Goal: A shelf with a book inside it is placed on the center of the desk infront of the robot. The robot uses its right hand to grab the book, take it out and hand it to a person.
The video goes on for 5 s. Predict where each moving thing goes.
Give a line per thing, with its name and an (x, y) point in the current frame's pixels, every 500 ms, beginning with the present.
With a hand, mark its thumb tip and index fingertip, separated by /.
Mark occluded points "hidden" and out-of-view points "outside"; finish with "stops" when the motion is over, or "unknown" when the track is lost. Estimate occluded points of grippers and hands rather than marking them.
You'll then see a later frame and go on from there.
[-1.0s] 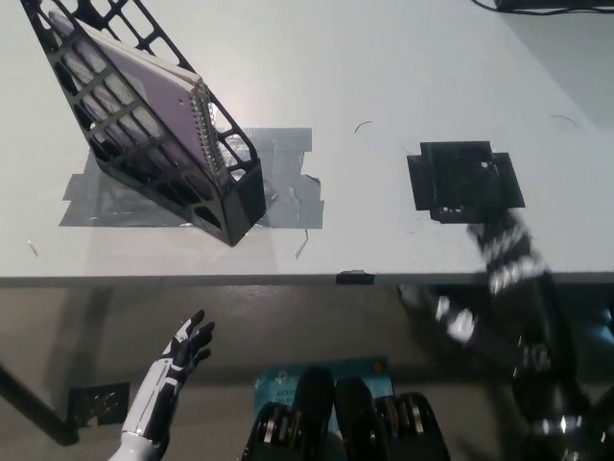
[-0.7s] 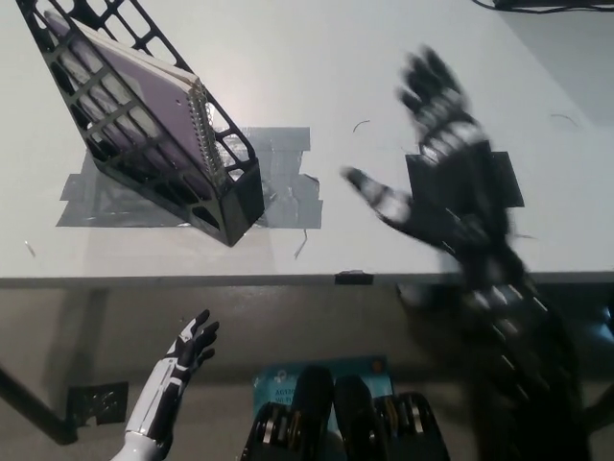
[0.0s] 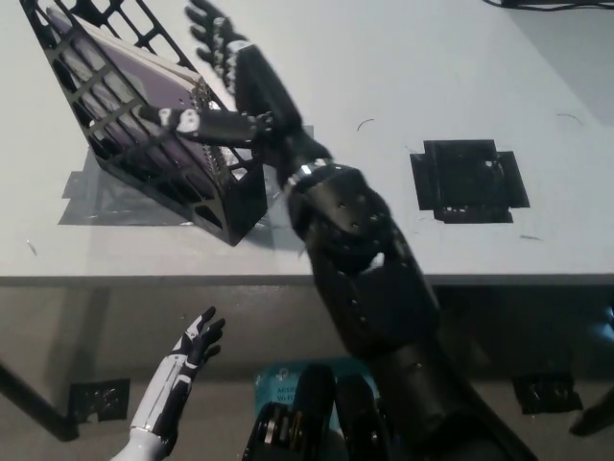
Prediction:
purple spiral notebook: (142, 113) (138, 114) (133, 116) (133, 116) (132, 120) (144, 111) (158, 82) (211, 40) (345, 5) (436, 50) (380, 77)
left robot hand: (201, 332)/(213, 308) (204, 329)/(217, 304) (205, 327)/(219, 303) (205, 327)/(219, 302) (207, 319)/(220, 294) (208, 316)/(222, 290) (208, 315)/(222, 289) (209, 316)/(224, 290) (209, 317)/(224, 291) (208, 317)/(222, 292) (204, 330)/(217, 306)
right robot hand: (138, 111)/(195, 0) (119, 133)/(160, 34) (119, 156)/(163, 62) (121, 156)/(158, 65) (131, 166)/(179, 86) (142, 151)/(199, 84) (172, 60)/(240, 19) (283, 0)/(321, 0) (441, 0)/(451, 0) (524, 0)/(513, 5) (452, 90)/(451, 91)

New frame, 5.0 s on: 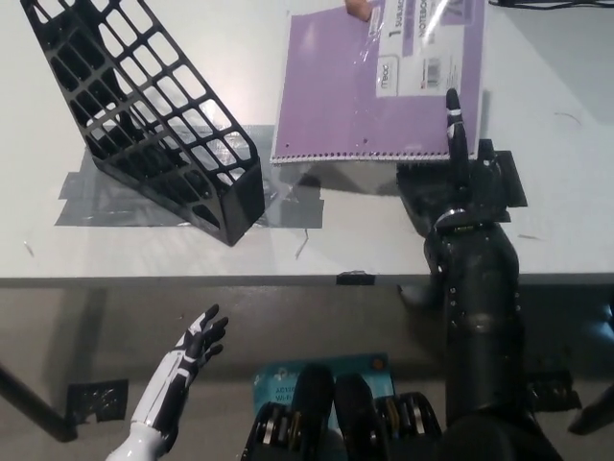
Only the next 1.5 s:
right robot hand: (452, 90)/(451, 91) (457, 104)/(460, 115) (504, 79)/(524, 74) (549, 67)/(573, 61)

